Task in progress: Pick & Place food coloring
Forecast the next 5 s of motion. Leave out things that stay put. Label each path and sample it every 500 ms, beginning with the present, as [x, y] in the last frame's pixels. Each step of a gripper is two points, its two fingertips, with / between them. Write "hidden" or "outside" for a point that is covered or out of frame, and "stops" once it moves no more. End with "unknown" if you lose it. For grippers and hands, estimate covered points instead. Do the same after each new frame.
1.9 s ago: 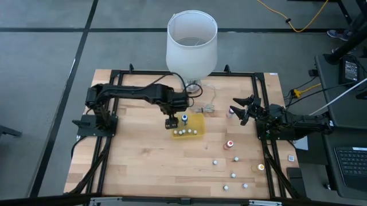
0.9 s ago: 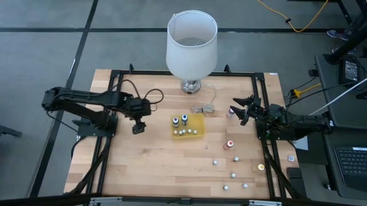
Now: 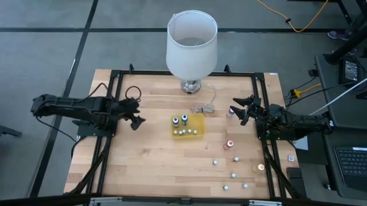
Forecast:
robot's left gripper: [140, 112]/[145, 120] [146, 107]/[150, 116] [143, 99]/[147, 108] stops
robot's right gripper: [230, 106]/[233, 99] [230, 106]/[233, 99] [230, 106]/[233, 99] [230, 106]/[233, 99] [230, 106]/[233, 99] [230, 106]/[233, 99] [230, 106]/[233, 99] [230, 106]/[233, 99] [230, 106]/[233, 99] [236, 100]/[238, 93] [242, 96]/[244, 87]

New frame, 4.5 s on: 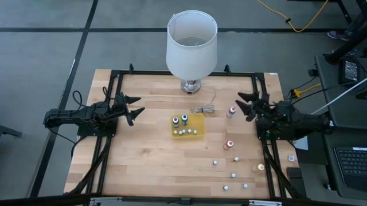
robot's right gripper: [236, 100]/[238, 93] [242, 96]/[244, 87] [233, 103]/[234, 90] [220, 113]/[220, 99] [217, 138]/[214, 123] [219, 157]/[214, 143] [219, 166]/[214, 153] [217, 168]/[212, 156] [217, 169]/[212, 157] [216, 166]/[214, 160] [215, 164]/[215, 162]

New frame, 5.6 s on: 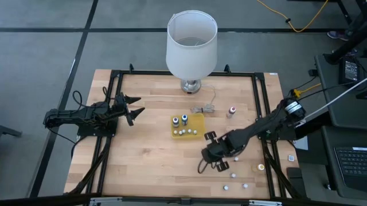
robot's right gripper: [210, 155]/[209, 153] [199, 134]/[198, 132] [194, 123]/[194, 121] [193, 128]/[192, 126] [194, 132]/[193, 130] [193, 132]/[193, 129] [193, 131]/[193, 128] [192, 130]/[191, 124] [203, 135]/[204, 125] [219, 151]/[219, 141] [232, 159]/[236, 151]

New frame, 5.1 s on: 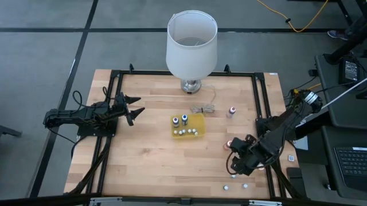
robot's right gripper: [233, 159]/[238, 151] [232, 158]/[238, 153] [232, 160]/[237, 155] [233, 161]/[238, 156] [235, 161]/[237, 158] [232, 165]/[232, 163] [223, 162]/[223, 160] [214, 145]/[214, 143] [204, 127]/[205, 125] [198, 129]/[198, 126] [199, 131]/[199, 129]

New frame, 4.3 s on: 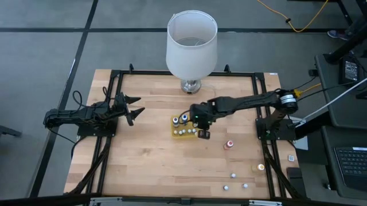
robot's right gripper: [198, 127]/[199, 124] [199, 130]/[199, 128] [200, 132]/[200, 130] [201, 135]/[201, 129] [199, 132]/[200, 125] [197, 127]/[199, 121] [208, 139]/[211, 133] [224, 163]/[229, 153] [232, 177]/[237, 167] [234, 180]/[240, 171] [232, 180]/[237, 171]

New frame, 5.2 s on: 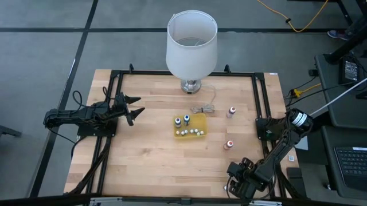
robot's right gripper: [231, 181]/[235, 172] [232, 179]/[234, 173] [234, 175]/[235, 172] [224, 166]/[225, 164] [209, 142]/[209, 139] [198, 126]/[198, 123] [190, 130]/[190, 128] [189, 131]/[189, 129] [191, 129]/[191, 127] [187, 129]/[188, 127] [188, 129]/[188, 127]

